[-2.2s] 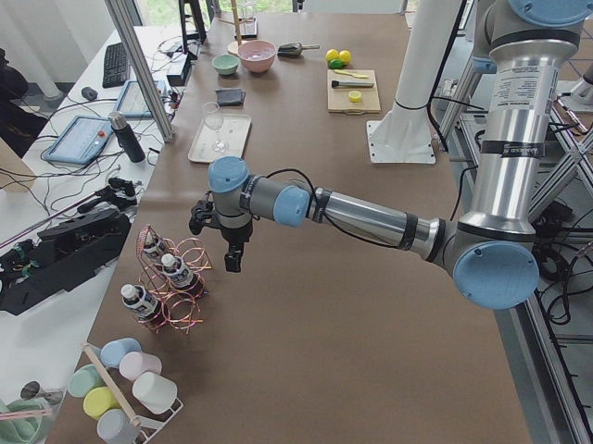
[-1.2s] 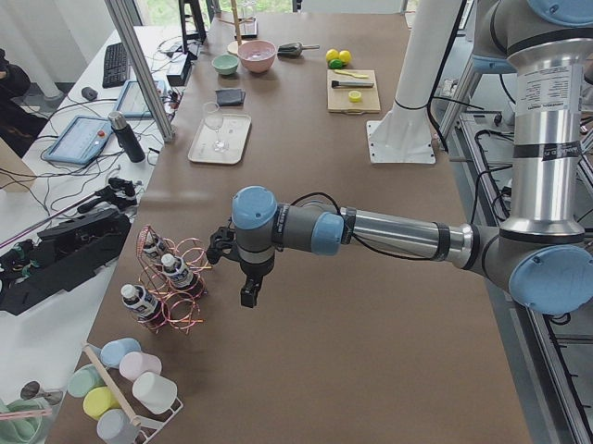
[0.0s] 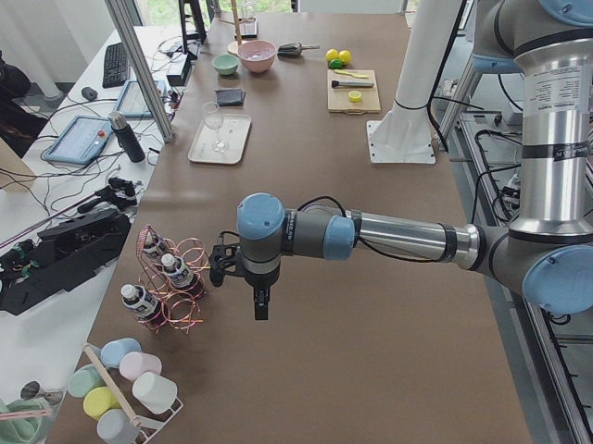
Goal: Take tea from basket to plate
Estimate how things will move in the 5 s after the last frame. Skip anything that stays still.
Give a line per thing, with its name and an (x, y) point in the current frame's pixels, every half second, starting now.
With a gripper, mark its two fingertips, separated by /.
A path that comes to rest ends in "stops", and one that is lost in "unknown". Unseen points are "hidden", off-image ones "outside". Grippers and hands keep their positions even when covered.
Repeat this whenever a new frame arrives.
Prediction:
copper wire basket: (171, 280) (171, 280) (171, 280) (171, 280) (171, 280) (171, 280) (171, 280) (171, 280) (169, 278) (184, 258) (221, 213)
tea bottle: (158, 252) (158, 252) (158, 252) (158, 252) (158, 252) (158, 252) (158, 252) (157, 251) (155, 250) (167, 232) (199, 190)
tea bottle: (183, 276) (183, 276) (183, 276) (183, 276) (183, 276) (183, 276) (183, 276) (182, 275) (179, 273) (193, 252) (229, 204)
tea bottle: (145, 306) (145, 306) (145, 306) (145, 306) (145, 306) (145, 306) (145, 306) (144, 305) (141, 303) (159, 282) (203, 235)
robot's left gripper: (262, 315)/(263, 282) (260, 310)/(262, 277) (257, 309)/(259, 277) (240, 291)/(238, 261) (204, 255)/(183, 232) (174, 257)/(137, 240) (155, 254)/(117, 244) (153, 245)/(117, 236) (145, 249)/(123, 243) (141, 226)/(132, 224) (185, 166)/(176, 165)
robot's right gripper: (295, 15)/(296, 9) (282, 14)/(281, 9) (278, 36)/(269, 31) (275, 52)/(261, 49) (276, 52)/(258, 49) (278, 52)/(258, 47) (279, 54)/(259, 49) (284, 55)/(264, 50) stops

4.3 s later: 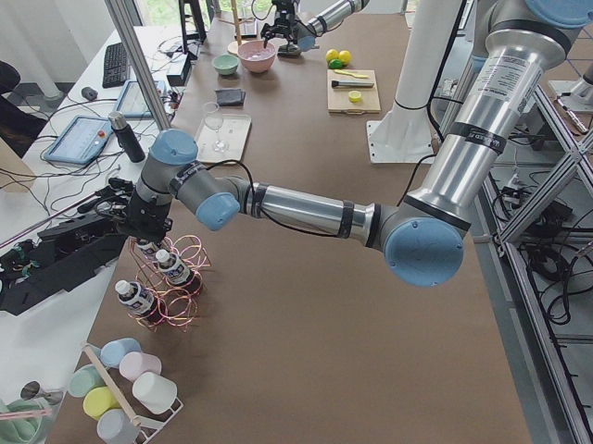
copper wire basket: (168, 277) (206, 232) (243, 188) (276, 145) (289, 114) (297, 112) (306, 110) (308, 111) (306, 113) stops
tea bottle: (153, 250) (185, 208) (218, 166) (249, 126) (272, 99) (282, 96) (292, 93) (295, 93) stops
tea bottle: (178, 272) (214, 225) (250, 177) (281, 134) (298, 108) (306, 106) (314, 104) (316, 105) (315, 108) stops
tea bottle: (140, 302) (184, 254) (228, 207) (266, 162) (281, 129) (287, 125) (294, 122) (295, 122) (293, 124) stops
robot's left gripper: (137, 240)/(128, 237) (158, 195)/(149, 193) (224, 134)/(216, 133) (262, 92)/(256, 92) (287, 70)/(282, 69) (301, 60)/(295, 59) (302, 64)/(297, 62) (301, 72)/(296, 71) stops
robot's right gripper: (289, 54)/(268, 50) (288, 53)/(268, 49) (288, 53)/(268, 49) (289, 54)/(268, 49) (294, 48)/(275, 43) (301, 42)/(282, 36) (300, 43)/(281, 37) (296, 56)/(277, 52) (302, 72)/(282, 71) (307, 79)/(286, 78) (308, 85)/(288, 84)

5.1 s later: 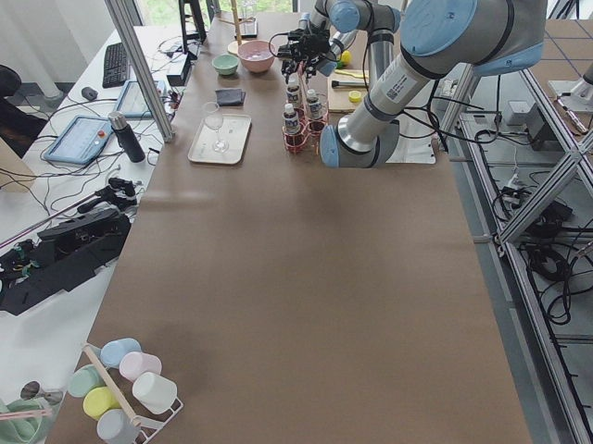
copper wire basket: (305, 116) (304, 116) (304, 116) (299, 113) (285, 115) (242, 163) (198, 212) (165, 248) (152, 262) (139, 277) (137, 278)
tea bottle: (294, 97) (293, 91) (291, 84) (278, 66) (255, 41) (239, 60) (223, 78) (215, 92) (220, 98) (225, 105) (225, 105)
tea bottle: (314, 111) (314, 111) (313, 111) (308, 109) (294, 112) (251, 160) (208, 208) (176, 244) (164, 260) (151, 276) (149, 278)
tea bottle: (292, 126) (292, 126) (292, 127) (286, 125) (270, 128) (221, 179) (173, 231) (136, 269) (121, 285) (106, 301) (104, 303)
robot's left gripper: (301, 76)/(295, 74) (301, 76)/(295, 74) (300, 76)/(295, 74) (297, 73)/(291, 71) (288, 69)/(283, 67) (264, 93)/(258, 90) (199, 149)/(191, 146) (127, 224)/(118, 221) (126, 242)/(91, 231) (170, 247)/(135, 231) (252, 280)/(233, 251)
robot's right gripper: (308, 86)/(289, 85) (302, 89)/(294, 89) (299, 74)/(291, 73) (287, 41)/(279, 40) (252, 15)/(245, 13) (211, 28)/(206, 25) (204, 58)/(200, 55) (212, 80)/(208, 77) (218, 88)/(214, 85) stops

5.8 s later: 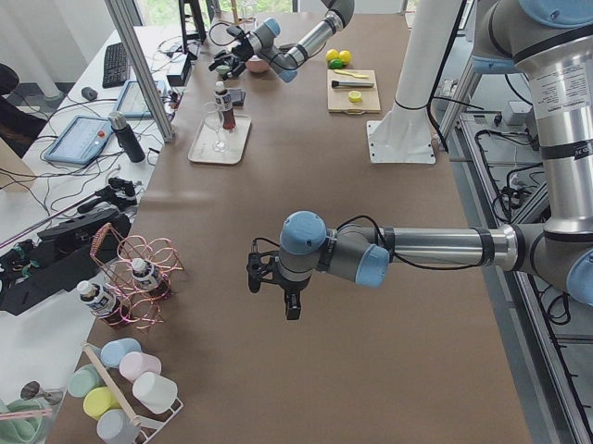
robot's left gripper: (289, 314)/(287, 281) (299, 297)/(300, 266) (298, 315)/(304, 284) (298, 334)/(303, 300) (299, 341)/(302, 305) (301, 342)/(303, 307) (301, 337)/(298, 301) stops
robot's right gripper: (224, 80)/(212, 71) (222, 66)/(210, 59) (229, 47)/(218, 41) (272, 36)/(264, 33) (308, 28)/(305, 24) (318, 32)/(321, 26) (301, 34)/(306, 27) (295, 28)/(298, 20) (296, 26)/(297, 18) stops

